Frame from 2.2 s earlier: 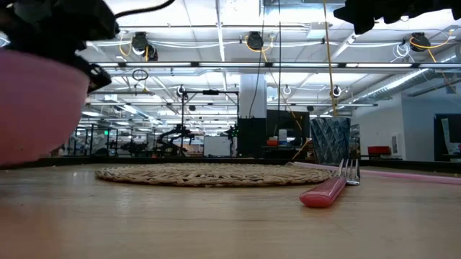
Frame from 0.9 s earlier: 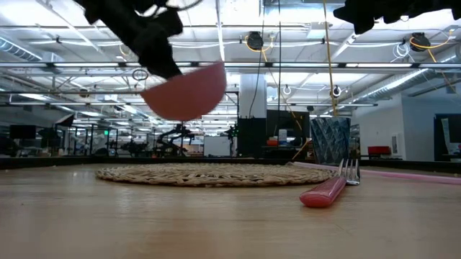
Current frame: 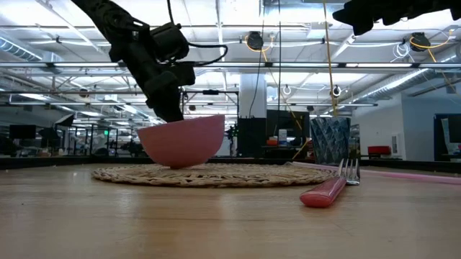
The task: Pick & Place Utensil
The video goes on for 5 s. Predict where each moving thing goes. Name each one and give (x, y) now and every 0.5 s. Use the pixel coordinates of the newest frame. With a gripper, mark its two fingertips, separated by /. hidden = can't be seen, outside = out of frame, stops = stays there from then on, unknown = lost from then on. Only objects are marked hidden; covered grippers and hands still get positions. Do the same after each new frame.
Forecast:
robot's left gripper: (185, 130)/(185, 130) (185, 129)/(185, 129) (188, 128)/(188, 127) (188, 113)/(189, 110) (169, 54)/(164, 43) (146, 19)/(133, 5) (133, 30)/(117, 15) (106, 12)/outside (101, 23)/(79, 3) (111, 23)/(93, 8) (111, 25)/(93, 9)
robot's right gripper: (343, 8)/(334, 17) (343, 10)/(334, 18) (344, 10)/(334, 19) (344, 10)/(334, 19) (343, 12)/(333, 21) (338, 23)/(328, 33) (344, 19)/(332, 30) (349, 60)/(338, 68) (381, 65)/(362, 77) (383, 100)/(362, 102) (364, 132)/(343, 126)

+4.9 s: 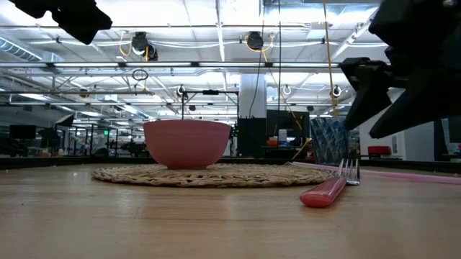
pink-handled fork: (333, 184) (333, 184) (333, 184) (333, 184) (333, 184) (334, 184) (335, 184) (336, 184) (334, 183) (330, 180) (293, 131)
robot's right gripper: (367, 132)/(347, 125) (361, 132)/(333, 131) (351, 143)/(318, 140) (328, 133)/(296, 130) (345, 157)/(312, 155) (351, 171)/(320, 167) (355, 191)/(325, 185) (345, 190)/(338, 189) (341, 183)/(333, 182) (341, 182)/(332, 181) (317, 136)/(309, 136)

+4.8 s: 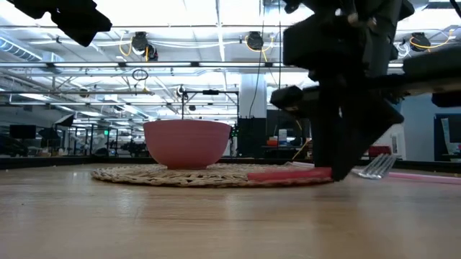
pink-handled fork: (323, 171) (249, 70) (207, 58) (183, 71) (178, 97) (182, 112) (169, 131) (165, 139) (169, 137) (173, 135) (173, 135)
robot's left gripper: (111, 27)/(94, 10) (111, 27)/(94, 11) (99, 47)/(82, 34) (99, 49)/(82, 37) stops
robot's right gripper: (334, 170)/(326, 169) (260, 76)/(256, 77) (204, 54)/(204, 55) (182, 71)/(183, 72) (178, 97)/(180, 98) (183, 109)/(184, 110) (180, 107)/(183, 108) (180, 107)/(183, 108) (180, 107)/(183, 108) (180, 107)/(182, 109) (210, 76)/(210, 79)

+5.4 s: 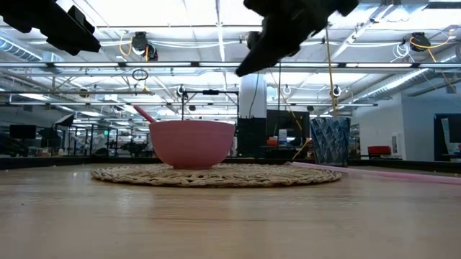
yellow-handled spoon: hidden hidden hidden hidden hidden hidden hidden (452, 191) (429, 187) (399, 182) (353, 150)
robot's left gripper: (100, 48)/(83, 37) (101, 48)/(86, 36) (111, 42)/(99, 29) (117, 43)/(107, 30) stops
robot's right gripper: (246, 69)/(242, 73) (327, 77)/(315, 83) (417, 76)/(392, 84) outside/(435, 91) outside outside outside outside/(454, 193) (405, 181)/(398, 181) (393, 178)/(387, 179) (391, 169)/(385, 170)

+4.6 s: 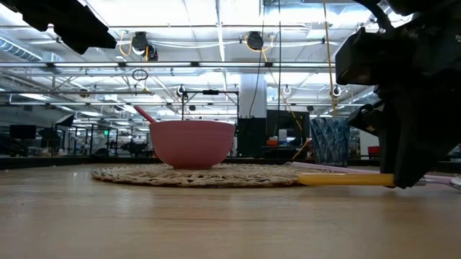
yellow-handled spoon: (393, 181) (343, 143) (294, 105) (246, 75) (226, 72) (200, 75) (190, 104) (191, 114) (191, 116) (192, 116) (188, 122)
robot's left gripper: (117, 44)/(106, 33) (117, 44)/(106, 33) (117, 44)/(106, 33) (109, 44)/(96, 32) (107, 43)/(93, 31) (108, 43)/(95, 31) stops
robot's right gripper: (394, 178)/(387, 179) (387, 158)/(381, 159) (295, 93)/(292, 96) (233, 67)/(234, 69) (215, 64)/(217, 66) (195, 67)/(197, 69) (183, 97)/(185, 98) (185, 106)/(187, 107) (185, 107)/(187, 109) (186, 107)/(187, 109) (173, 118)/(175, 120)

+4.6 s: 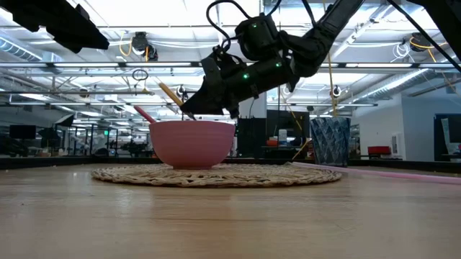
yellow-handled spoon: (192, 117) (187, 123) (182, 130) (178, 135) stops
robot's left gripper: (109, 45)/(96, 35) (108, 46)/(95, 34) (106, 48)/(93, 38) (106, 48)/(93, 38) (106, 49)/(93, 38) (106, 49)/(93, 39) (125, 51)/(122, 47) (139, 64)/(137, 61) (142, 89)/(136, 86) (143, 81)/(137, 77) (144, 78)/(138, 74)
robot's right gripper: (185, 107)/(187, 108) (173, 120)/(175, 121) (176, 123)/(179, 125) (173, 118)/(178, 122) (179, 96)/(182, 99) (239, 102)/(240, 102) (298, 95)/(299, 98) (316, 86)/(316, 89) (320, 89)/(321, 90) (329, 100)/(332, 98) (326, 112)/(328, 111)

